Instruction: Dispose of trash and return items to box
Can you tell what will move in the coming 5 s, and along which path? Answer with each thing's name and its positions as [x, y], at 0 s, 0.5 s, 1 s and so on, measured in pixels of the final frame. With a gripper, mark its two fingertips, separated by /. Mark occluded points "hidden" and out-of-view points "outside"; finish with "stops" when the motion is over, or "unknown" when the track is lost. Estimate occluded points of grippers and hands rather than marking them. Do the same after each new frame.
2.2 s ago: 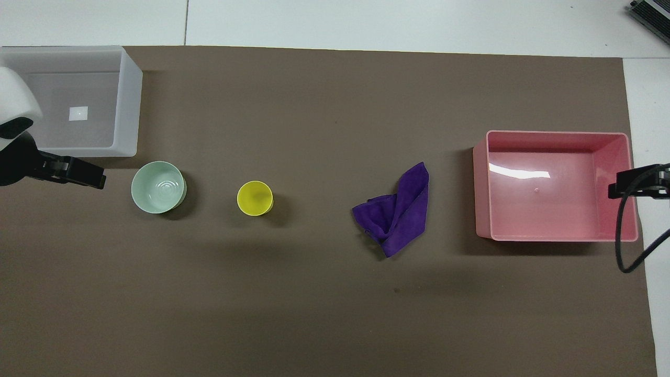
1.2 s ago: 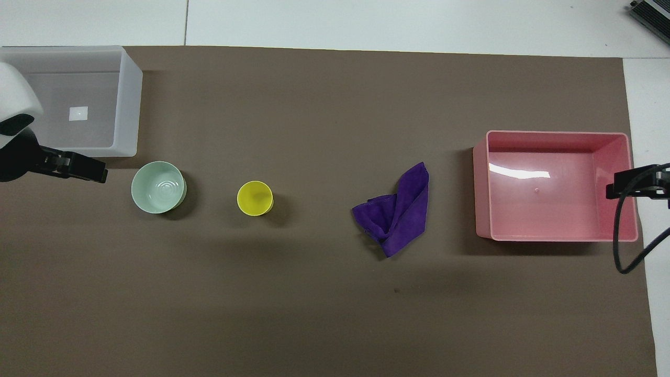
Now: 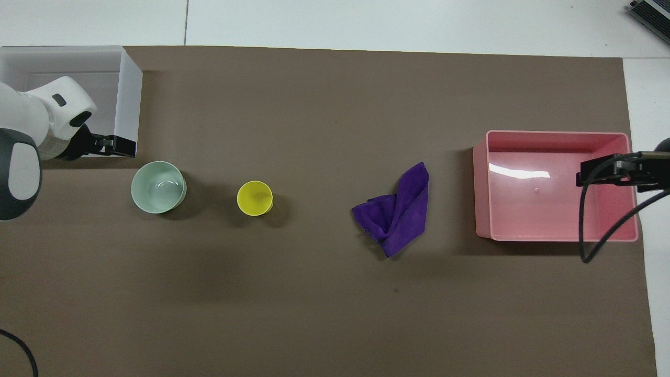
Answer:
pale green bowl: [159, 187] [159, 187] [159, 187] [164, 185] [150, 158] [111, 113] [78, 85] [65, 82] [68, 92] [73, 101] [73, 103]
purple cloth: [397, 212] [397, 212] [397, 212] [397, 212] [397, 211] [400, 209] [435, 207] [517, 198] [571, 182] [565, 178] [547, 189]
robot's left gripper: [129, 150]/[85, 148] [138, 169]/[98, 168] [154, 179]/[119, 181] [151, 185]/[142, 186] [130, 161]/[129, 161] [88, 115]/[87, 115] [53, 88]/[51, 88] [38, 87]/[37, 87] [47, 99]/[46, 100] [47, 105]/[44, 106] [50, 94]/[24, 101]
robot's right gripper: [639, 186]/[582, 180] [511, 183]/[465, 179] [447, 199]/[405, 197] [410, 210]/[372, 210] [403, 219]/[368, 220] [392, 222]/[381, 221] [422, 213]/[418, 212] [532, 213]/[527, 213] [588, 193]/[583, 193] [563, 189]/[559, 188] [560, 201]/[552, 201]

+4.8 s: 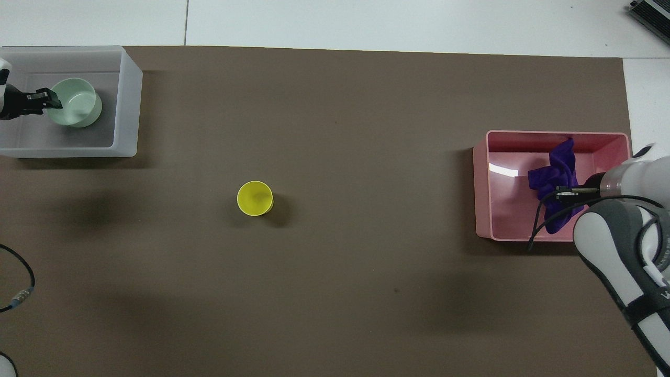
yellow cup: [255, 198] [255, 198] [255, 198] [255, 198] [255, 198] [251, 195] [204, 180] [127, 169] [57, 140] [35, 104] [50, 98]
purple cloth: [558, 184] [534, 196] stops
robot's left gripper: [53, 102]/[36, 107] [46, 92]/[18, 99] [125, 128]/[93, 129] [217, 172]/[187, 170] [250, 191]/[221, 189] [252, 197]/[242, 196] [200, 180]/[198, 180] [107, 172]/[106, 172] [36, 143]/[35, 143] [14, 106]/[13, 107] [32, 101]/[31, 102]
robot's right gripper: [561, 197]/[557, 197] [568, 200]/[543, 199] [563, 190]/[520, 183] [638, 187]/[584, 177] [667, 191]/[608, 179] [665, 191]/[607, 180] [661, 194]/[602, 184] [659, 197]/[600, 188] [652, 196]/[592, 188] stops

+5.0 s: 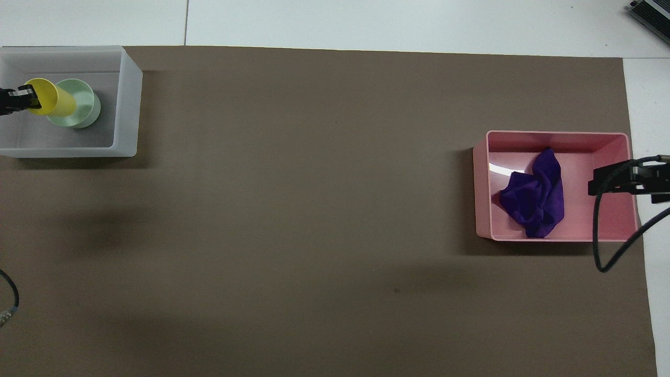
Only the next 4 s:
yellow cup: [50, 98] [61, 103] stops
robot's left gripper: [32, 101]/[30, 102] [41, 105]/[39, 106] [51, 100]/[25, 107] [78, 99]/[34, 100] [113, 135]/[67, 130] [116, 160]/[65, 154] [92, 154]/[38, 148] [90, 170]/[35, 165] [86, 177]/[30, 172]

